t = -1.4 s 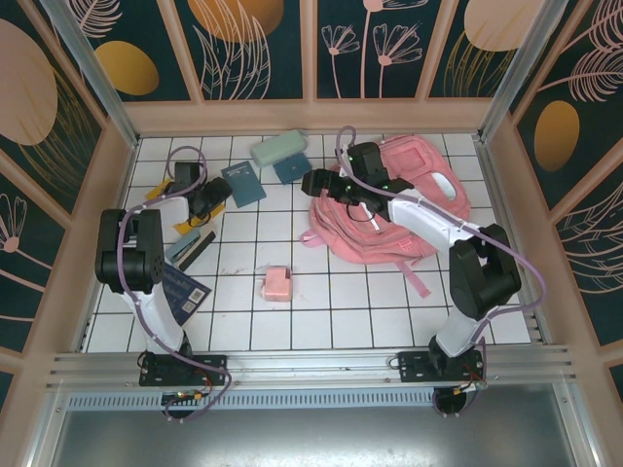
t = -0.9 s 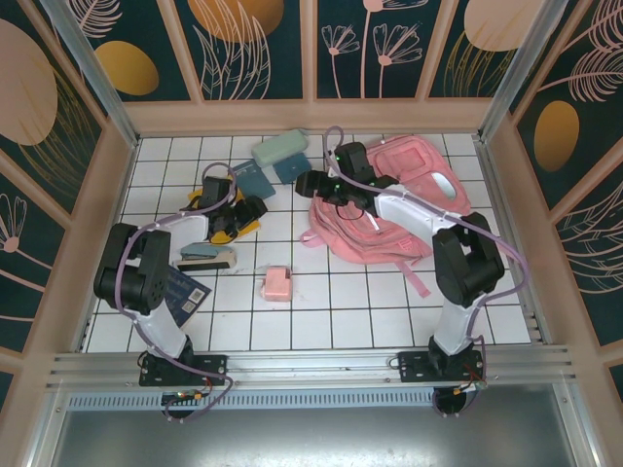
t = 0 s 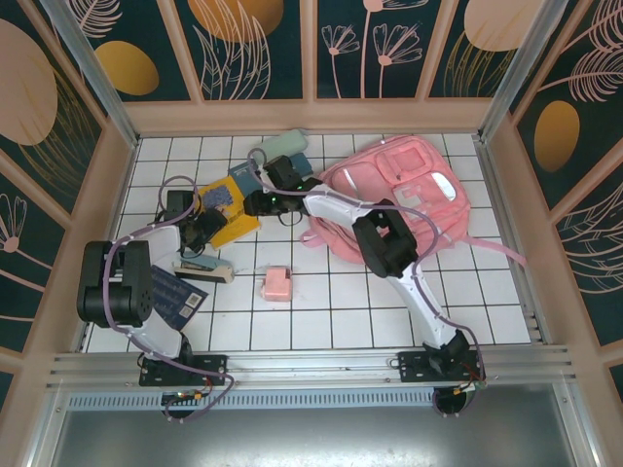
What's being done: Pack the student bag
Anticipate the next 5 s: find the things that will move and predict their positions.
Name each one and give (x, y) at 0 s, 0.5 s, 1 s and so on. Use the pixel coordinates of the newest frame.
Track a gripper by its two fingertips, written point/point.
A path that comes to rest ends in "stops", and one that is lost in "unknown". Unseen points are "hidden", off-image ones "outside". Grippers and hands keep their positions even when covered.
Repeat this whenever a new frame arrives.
yellow book: (224, 211) (224, 208) (224, 204) (224, 200) (224, 198) (225, 190) (226, 189) (226, 189) (229, 187) (252, 179) (283, 176)
pink backpack: (389, 199) (389, 199) (389, 199) (389, 199) (389, 199) (389, 199) (389, 199) (389, 199) (385, 197) (369, 191) (366, 186)
robot's left gripper: (205, 238)/(220, 222) (205, 238)/(220, 223) (211, 233)/(221, 219) (223, 220)/(229, 211) (223, 217)/(226, 214) (224, 210)/(226, 207) (224, 209)/(227, 206) (225, 210)/(227, 207) (226, 206)/(228, 203) (251, 199)/(253, 197) (270, 190)/(271, 188)
robot's right gripper: (246, 209)/(257, 209) (248, 219)/(257, 218) (251, 214)/(254, 214) (249, 216)/(252, 215) (255, 210)/(268, 207) (319, 195)/(340, 191) (338, 207)/(358, 202) (347, 216)/(358, 212) (351, 203)/(351, 203) (346, 170)/(347, 170) (346, 158)/(347, 158)

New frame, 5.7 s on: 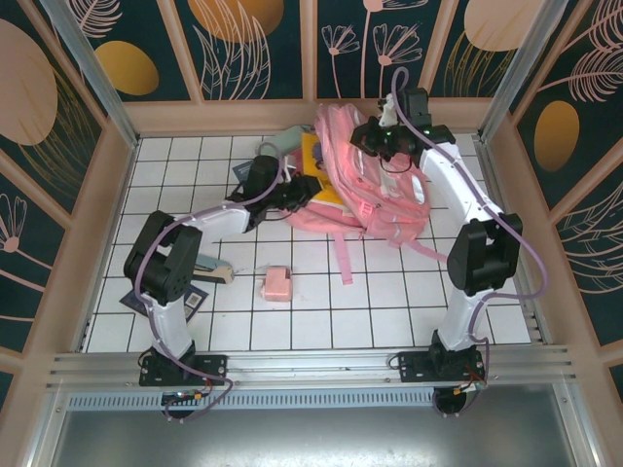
navy blue book: (166, 297) (166, 297) (166, 297) (166, 297) (166, 297) (166, 297) (166, 297) (166, 297) (164, 291) (170, 256) (176, 230)
blue and cream stapler: (205, 268) (205, 268) (205, 268) (205, 268) (205, 268) (205, 268) (205, 268) (205, 268) (207, 265) (213, 259) (217, 255)
robot's left gripper: (321, 189)/(323, 187) (350, 189)/(353, 187) (348, 188)/(351, 186) (362, 202)/(365, 201) (348, 194)/(363, 190) (322, 187)/(337, 183) (243, 181)/(257, 173) (167, 254)/(174, 245) (161, 282)/(163, 279) (170, 239)/(170, 238) (201, 210)/(202, 208)
robot's right gripper: (350, 140)/(351, 140) (354, 138)/(354, 138) (357, 137)/(357, 138) (357, 137)/(357, 138) (359, 138)/(359, 138) (359, 146)/(359, 147) (346, 165)/(347, 165) (340, 170)/(343, 171) (329, 168)/(346, 173) (313, 159)/(339, 165) (289, 165)/(315, 170)

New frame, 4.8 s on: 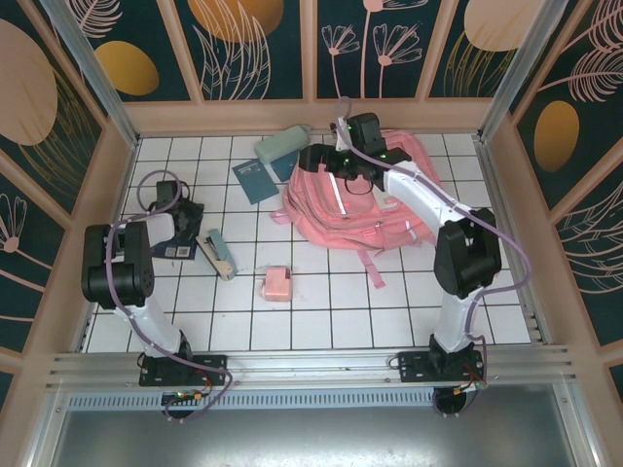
navy blue book: (175, 231) (177, 229) (177, 229) (196, 225) (202, 224) (203, 223) (207, 220) (210, 219) (212, 218) (210, 216) (205, 214)
blue and cream stapler: (217, 255) (217, 255) (217, 255) (235, 251) (243, 251) stops
robot's left gripper: (195, 219)/(195, 218) (170, 203)/(178, 192) (145, 239)/(156, 221) (175, 242)/(181, 230) (182, 247)/(189, 234) (182, 247)/(187, 239) (193, 239)/(197, 234) (195, 237)/(200, 232) (199, 236)/(203, 231) stops
robot's right gripper: (301, 161)/(327, 167) (262, 179)/(288, 182) (251, 185)/(277, 187) (248, 189)/(263, 191) (232, 199)/(242, 200) (227, 216)/(236, 217) (227, 217)/(236, 218) (232, 218)/(242, 217) (233, 219)/(243, 217) (232, 216)/(240, 217) (219, 219)/(226, 220)

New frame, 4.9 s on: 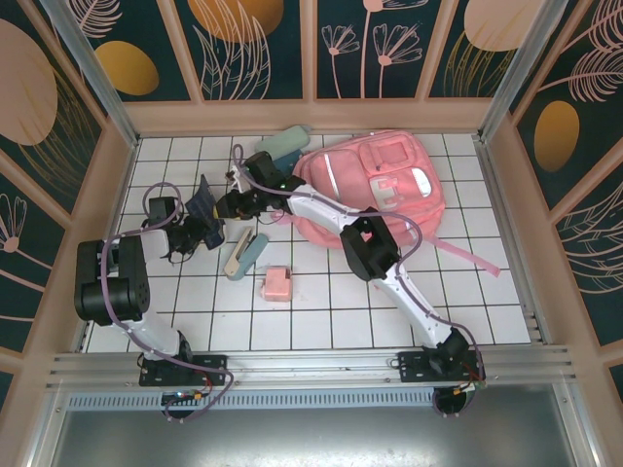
navy blue book: (202, 214) (217, 214) (238, 154) (240, 136) (238, 130) (234, 122) (233, 129) (235, 140) (234, 149) (238, 157) (266, 167)
robot's left gripper: (203, 236)/(206, 230) (205, 237)/(210, 231) (200, 201)/(212, 182) (210, 175)/(216, 155) (224, 172)/(229, 154) (225, 148)/(224, 138) (224, 139)/(224, 138) (225, 151)/(225, 149) (224, 160)/(225, 158) (226, 168)/(226, 167) (253, 177)/(253, 175)
robot's right gripper: (216, 216)/(222, 217) (236, 221)/(238, 221) (255, 166)/(256, 167) (261, 150)/(262, 151) (255, 144)/(256, 145) (251, 131)/(252, 133) (254, 135)/(254, 137) (285, 156)/(293, 159) (308, 181)/(321, 180) (320, 188)/(320, 188) (336, 152)/(337, 152)

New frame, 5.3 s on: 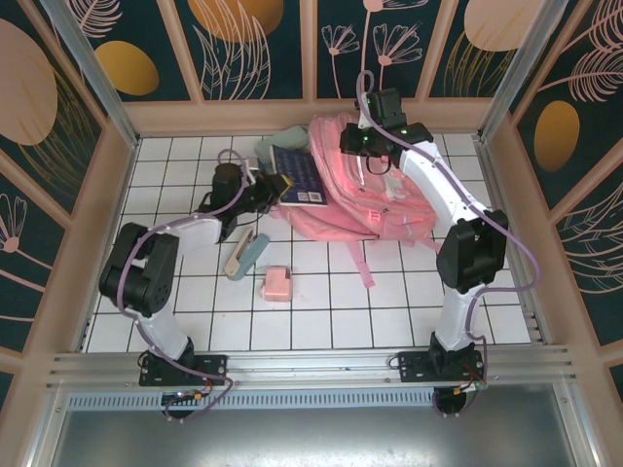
small teal notebook: (256, 181) (256, 181) (256, 181) (256, 181) (256, 181) (256, 181) (256, 189) (256, 207) (255, 214) (250, 214) (251, 221)
pink backpack: (358, 182) (356, 180) (353, 177) (362, 184) (368, 189) (372, 194) (374, 197) (374, 197) (375, 197) (378, 197) (382, 196)
robot's left gripper: (288, 185)/(289, 183) (349, 178)/(350, 177) (365, 191)/(373, 186) (343, 182)/(363, 173) (286, 175)/(304, 166) (255, 172)/(266, 165) (247, 169)/(257, 163) (242, 198)/(249, 192) (234, 189)/(242, 181) (231, 204)/(240, 199) (226, 226)/(234, 220)
robot's right gripper: (342, 141)/(343, 142) (353, 128)/(353, 128) (358, 124)/(359, 125) (372, 136)/(372, 136) (368, 156)/(369, 157) (346, 163)/(362, 168) (295, 169)/(326, 173) (278, 181)/(300, 186) (262, 211)/(280, 217) (258, 228)/(276, 234) (264, 219)/(281, 226)

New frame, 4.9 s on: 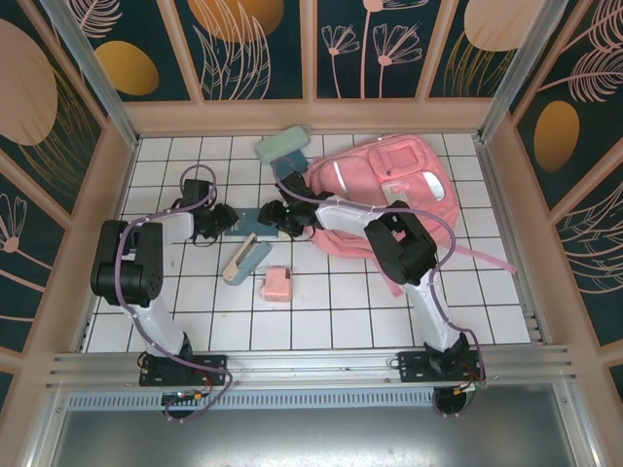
small teal notebook: (251, 222) (249, 219) (247, 216) (245, 215) (242, 214) (245, 213) (251, 214) (256, 214) (253, 214) (241, 212) (241, 209)
robot's right gripper: (263, 220)/(280, 228) (263, 211)/(275, 219) (264, 207)/(271, 213) (263, 208)/(270, 211) (261, 214)/(270, 215) (233, 215)/(242, 216) (259, 206)/(271, 208) (269, 203)/(284, 204) (265, 207)/(279, 207) (255, 203)/(265, 206) (243, 208)/(254, 210)

